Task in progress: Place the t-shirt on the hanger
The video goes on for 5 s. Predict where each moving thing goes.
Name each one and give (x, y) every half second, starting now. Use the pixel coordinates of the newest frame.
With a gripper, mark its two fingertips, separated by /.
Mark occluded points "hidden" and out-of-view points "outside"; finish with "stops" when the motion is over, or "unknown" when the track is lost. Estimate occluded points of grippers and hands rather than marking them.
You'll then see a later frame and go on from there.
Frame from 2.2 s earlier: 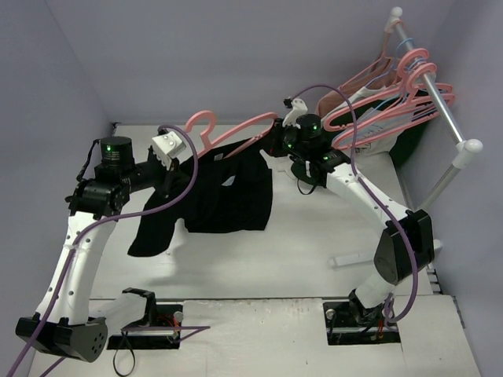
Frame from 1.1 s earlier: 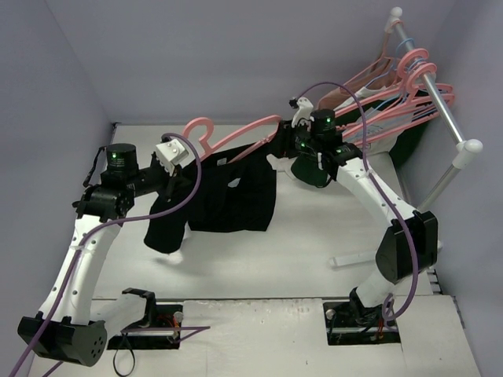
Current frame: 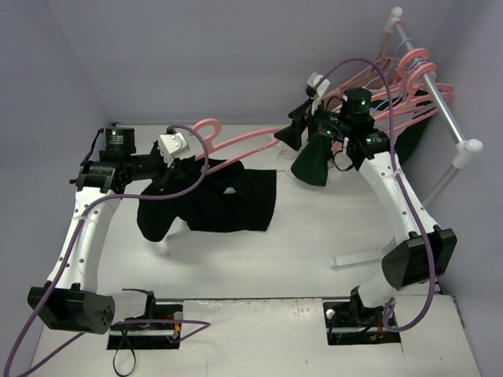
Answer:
black t-shirt: (207, 199) (205, 201) (204, 201) (204, 200) (206, 202) (202, 204) (197, 206) (193, 208) (201, 205) (211, 198) (220, 188)
pink plastic hanger: (216, 157) (217, 163) (217, 166) (215, 174) (216, 177) (212, 176) (207, 173) (202, 172) (205, 176) (208, 172) (212, 160)
robot's left gripper: (185, 173)/(185, 173) (190, 179)/(190, 179) (189, 178)/(189, 178) (202, 179)/(202, 182) (208, 181)/(208, 181) (197, 180)/(197, 180) (190, 175)/(190, 175) (188, 181)/(188, 181) (192, 184)/(192, 185) (194, 185)/(194, 186) (198, 171)/(198, 171)
robot's right gripper: (275, 133)/(287, 117) (258, 149)/(264, 131) (254, 160)/(254, 159) (249, 167)/(249, 166) (249, 169)/(249, 167) (274, 147)/(289, 137) (231, 182)/(247, 179) (234, 178)/(234, 178) (267, 160)/(267, 160) (277, 144)/(277, 144) (251, 132)/(251, 132)

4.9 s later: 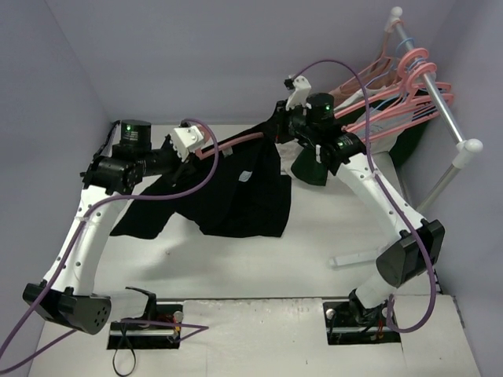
black t-shirt: (219, 188) (223, 186) (224, 176) (223, 199) (225, 199) (228, 200) (228, 201) (230, 199) (231, 169) (222, 88) (224, 105)
pink plastic hanger: (210, 163) (218, 154) (218, 138) (226, 173) (223, 173) (225, 176) (224, 178) (223, 174) (223, 128) (221, 13) (226, 52)
robot's left gripper: (194, 168)/(195, 168) (205, 165)/(206, 166) (208, 144)/(208, 144) (216, 182)/(216, 182) (208, 181)/(209, 181) (210, 180)/(210, 180) (211, 182)/(211, 183) (209, 178)/(210, 182) (180, 155)/(185, 164) (96, 89)/(127, 94) (95, 100)/(129, 101)
robot's right gripper: (261, 128)/(261, 128) (223, 134)/(223, 134) (231, 118)/(231, 118) (236, 164)/(240, 161) (256, 162)/(266, 150) (249, 174)/(254, 160) (245, 175)/(247, 170) (248, 178)/(248, 176) (259, 163)/(259, 162) (260, 47)/(261, 46) (258, 71)/(259, 71)

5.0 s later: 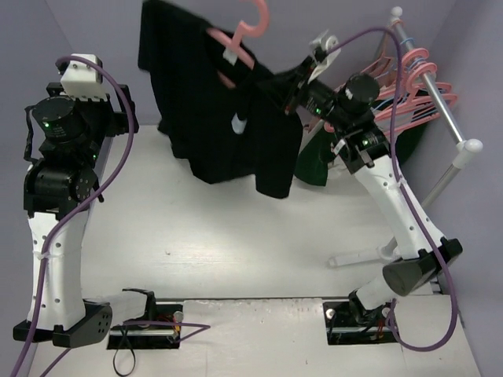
black t-shirt: (224, 106) (256, 168) (287, 220) (312, 215) (324, 215) (354, 197) (361, 191) (362, 194) (360, 191) (361, 191) (363, 188)
pink plastic hanger: (226, 55) (252, 126) (281, 185) (337, 185) (357, 178) (399, 145) (416, 130) (418, 132) (417, 133) (419, 135) (417, 138)
robot's left gripper: (95, 101)/(130, 102) (113, 111)/(147, 112) (116, 118)/(148, 116) (124, 131)/(154, 127) (128, 128)/(157, 124) (141, 125)/(169, 123) (144, 126)/(172, 123) (151, 133)/(177, 130) (147, 137)/(174, 134) (142, 136)/(169, 134) (126, 153)/(155, 152)
robot's right gripper: (258, 81)/(258, 80) (281, 169)/(281, 169) (309, 202)/(310, 202) (353, 208)/(354, 208) (364, 203)/(365, 203) (395, 165)/(396, 166) (406, 162)/(407, 163) (398, 157)/(399, 158) (386, 155)/(389, 158) (378, 140)/(409, 162) (413, 170)/(453, 185)

